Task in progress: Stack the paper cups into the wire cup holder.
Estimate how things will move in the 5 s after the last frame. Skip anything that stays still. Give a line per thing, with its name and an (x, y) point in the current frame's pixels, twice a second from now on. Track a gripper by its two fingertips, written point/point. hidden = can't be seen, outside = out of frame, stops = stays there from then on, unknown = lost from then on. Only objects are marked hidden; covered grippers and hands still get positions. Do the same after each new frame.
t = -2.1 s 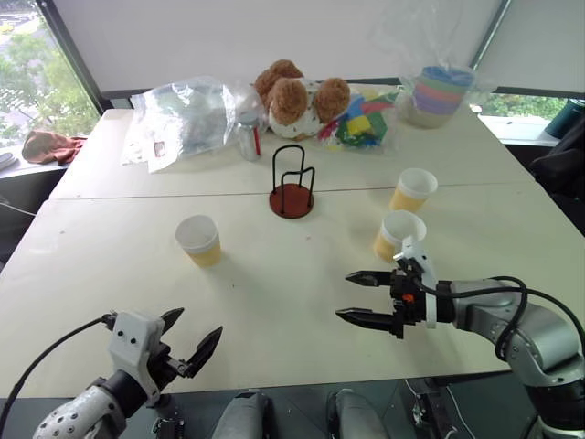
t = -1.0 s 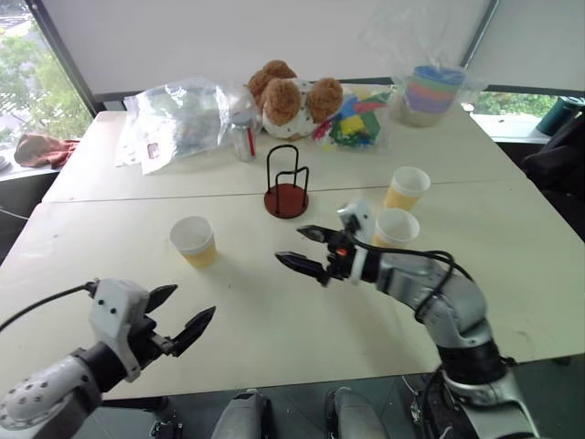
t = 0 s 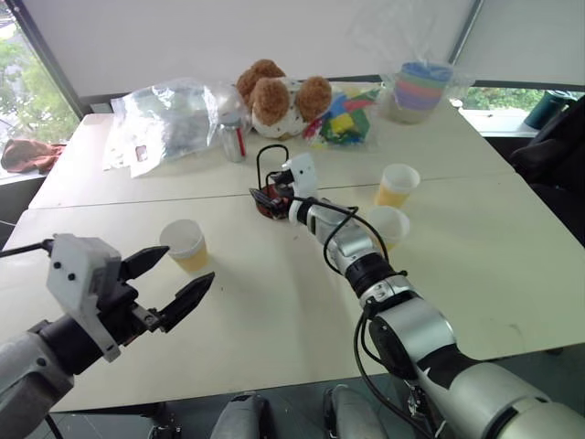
wire cup holder with wooden base: (276, 188) (265, 179) (284, 244) (291, 259) stops
yellow and white paper cup: (385, 231) (385, 230) (386, 231) (388, 231) (389, 231) (390, 231) (391, 231) (383, 217) (342, 196) (301, 213) (293, 250)
left gripper: (170, 247)/(215, 272) (162, 247)/(205, 275) (173, 258)/(206, 299) (192, 267)/(217, 314) (197, 254)/(217, 300) (195, 242)/(215, 288) (201, 246)/(221, 292) (197, 248)/(218, 293) (194, 250)/(214, 294) (192, 247)/(214, 292) (197, 239)/(219, 284)
right gripper: (269, 176)/(250, 188) (260, 176)/(251, 180) (283, 239)/(283, 251) (300, 243)/(302, 282) (347, 239)/(350, 279) (382, 204)/(384, 240) (385, 220)/(388, 249) (383, 217)/(381, 226) (350, 194)/(348, 205) (312, 202)/(314, 220) (310, 194)/(329, 224)

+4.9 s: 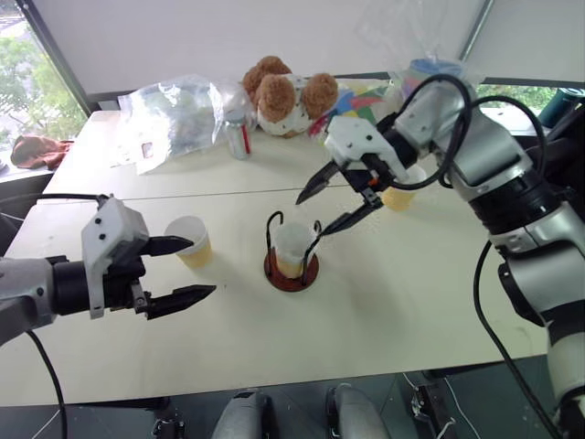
yellow and white paper cup: (402, 187) (402, 187) (396, 185) (394, 185) (380, 171) (314, 177) (306, 200) (301, 215) (293, 242) stops
yellow and white paper cup: (189, 241) (187, 242) (181, 245) (181, 245) (178, 246) (189, 241) stops
left gripper: (194, 242)/(217, 287) (208, 225)/(229, 273) (198, 222)/(218, 265) (199, 219)/(219, 262) (197, 231)/(217, 273) (194, 232)/(214, 276) (202, 233)/(222, 275) (206, 234)/(227, 276) (209, 228)/(230, 271) (122, 203)/(143, 249) (165, 211)/(170, 255)
right gripper: (296, 204)/(320, 235) (367, 155)/(367, 182) (385, 166)/(383, 192) (393, 180)/(390, 196) (386, 173)/(383, 182) (335, 172)/(330, 189) (326, 196)/(324, 211) (320, 203)/(323, 220) (303, 200)/(323, 221) (315, 202)/(322, 225) (340, 196)/(338, 217)

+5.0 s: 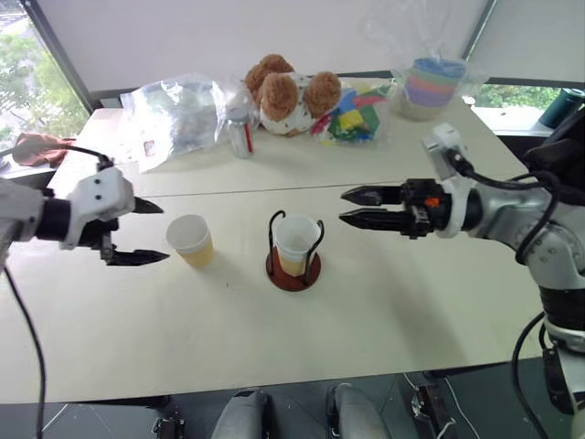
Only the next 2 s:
yellow and white paper cup: (191, 241) (192, 239) (200, 218) (267, 188) (296, 205)
left gripper: (165, 211)/(170, 255) (183, 230)/(190, 250) (196, 219)/(204, 229) (260, 183)/(267, 201) (288, 198)/(293, 217)
right gripper: (340, 196)/(338, 217) (360, 187)/(355, 206) (374, 189)/(368, 207) (385, 215)/(377, 234) (393, 219)/(383, 237)

